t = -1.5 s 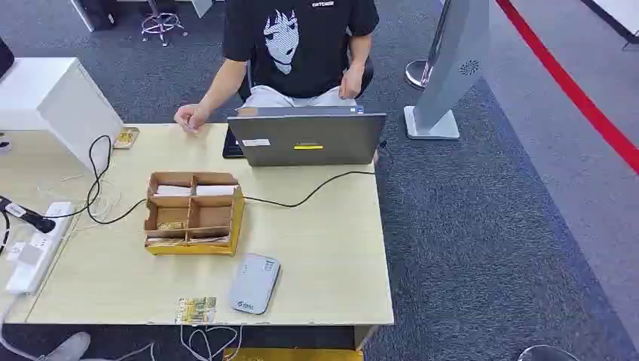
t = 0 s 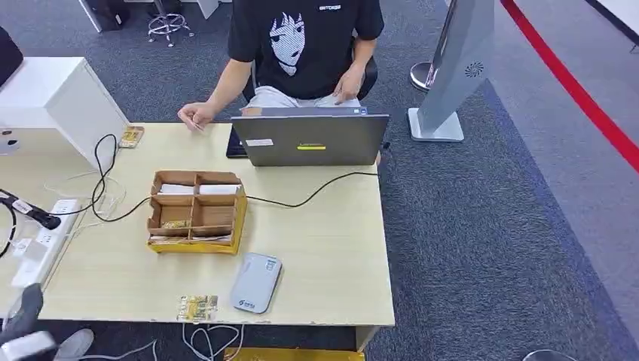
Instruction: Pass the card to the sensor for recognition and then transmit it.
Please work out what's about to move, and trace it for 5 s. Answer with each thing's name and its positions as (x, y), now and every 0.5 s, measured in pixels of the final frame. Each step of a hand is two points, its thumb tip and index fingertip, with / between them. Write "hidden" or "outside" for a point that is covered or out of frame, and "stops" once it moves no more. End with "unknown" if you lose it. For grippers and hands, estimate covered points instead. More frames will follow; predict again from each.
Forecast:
white ID card: (195, 125) (154, 130) (113, 136) (72, 142) (69, 143) (149, 194) (224, 260) (241, 283) (246, 294) (249, 297) (238, 275)
robot hand: (35, 286)/(2, 279) (48, 240)/(28, 222) (61, 194)/(55, 164) (74, 148)/(81, 107) (72, 148)/(78, 119) (145, 199)/(155, 183) (217, 272)/(230, 261) (236, 293)/(249, 279) (240, 298)/(252, 286) (243, 298)/(254, 288) (233, 280)/(245, 267)
human hand on the left: (194, 123)/(187, 125) (153, 127)/(147, 130) (112, 131)/(108, 136) (72, 136)/(69, 142) (114, 116)/(113, 128) (227, 73)/(224, 84) (267, 62)/(261, 72) (281, 73)/(276, 83) (289, 80)/(286, 91) (293, 83)/(292, 96) (295, 88)/(293, 100)
human hand on the right: (335, 94)/(336, 103) (336, 95)/(338, 104) (336, 97)/(340, 105) (336, 99)/(341, 107) (334, 97)/(338, 105) (334, 84)/(339, 93) (331, 71)/(336, 82) (329, 74)/(333, 85) (332, 71)/(336, 83) (333, 71)/(337, 84) (336, 79)/(339, 89)

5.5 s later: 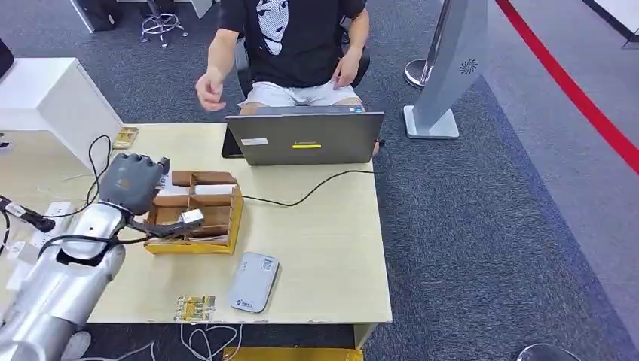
white ID card: (163, 180) (142, 171) (135, 157) (156, 149) (166, 142) stops
robot hand: (158, 182)/(167, 164) (140, 177)/(148, 159) (133, 168)/(141, 149) (151, 185)/(159, 140) (184, 237)/(185, 191) (194, 272)/(189, 226) (189, 292)/(179, 241) (155, 291)/(149, 240) (147, 284)/(145, 234) (145, 269)/(144, 219) (149, 269)/(148, 218)
human hand on the left: (217, 91)/(220, 105) (139, 136)/(143, 145) (126, 139)/(116, 141) (148, 133)/(154, 139) (235, 88)/(232, 95) (287, 77)/(280, 84) (306, 94)/(305, 102) (296, 96)/(294, 105) (292, 95)/(289, 106) (295, 95)/(293, 106) (291, 99)/(287, 108)
human hand on the right: (333, 76)/(335, 87) (343, 84)/(345, 93) (346, 83)/(349, 92) (343, 77)/(346, 86) (342, 69)/(345, 77) (344, 77)/(348, 85) (347, 97)/(352, 105) (342, 101)/(347, 109) (335, 95)/(343, 104) (338, 89)/(342, 101) (341, 100)/(346, 108)

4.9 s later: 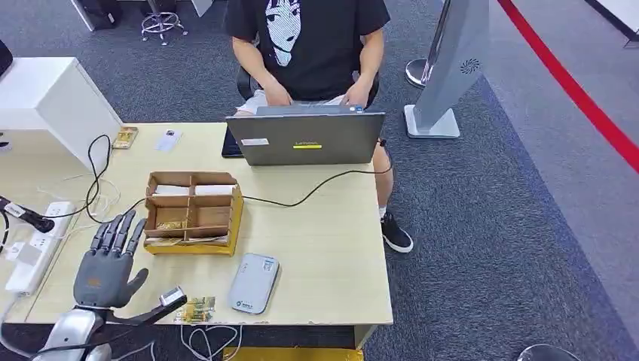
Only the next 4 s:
yellow printed card: (165, 240) (165, 240) (165, 240) (165, 242) (150, 225) (124, 195) (107, 166) (106, 138) (105, 111)
robot hand: (146, 270)/(144, 219) (161, 262)/(163, 212) (161, 261)/(163, 212) (157, 254)/(159, 230) (140, 233)/(141, 222) (113, 205)/(114, 193) (97, 183)/(99, 166) (96, 172)/(101, 142) (96, 162)/(104, 118)
human hand on the left: (291, 101)/(287, 109) (293, 94)/(290, 105) (290, 100)/(286, 109) (288, 97)/(285, 108) (273, 92)/(273, 101) (249, 85)/(254, 92) (213, 84)/(218, 89) (157, 92)/(157, 95) (102, 101)/(96, 101)

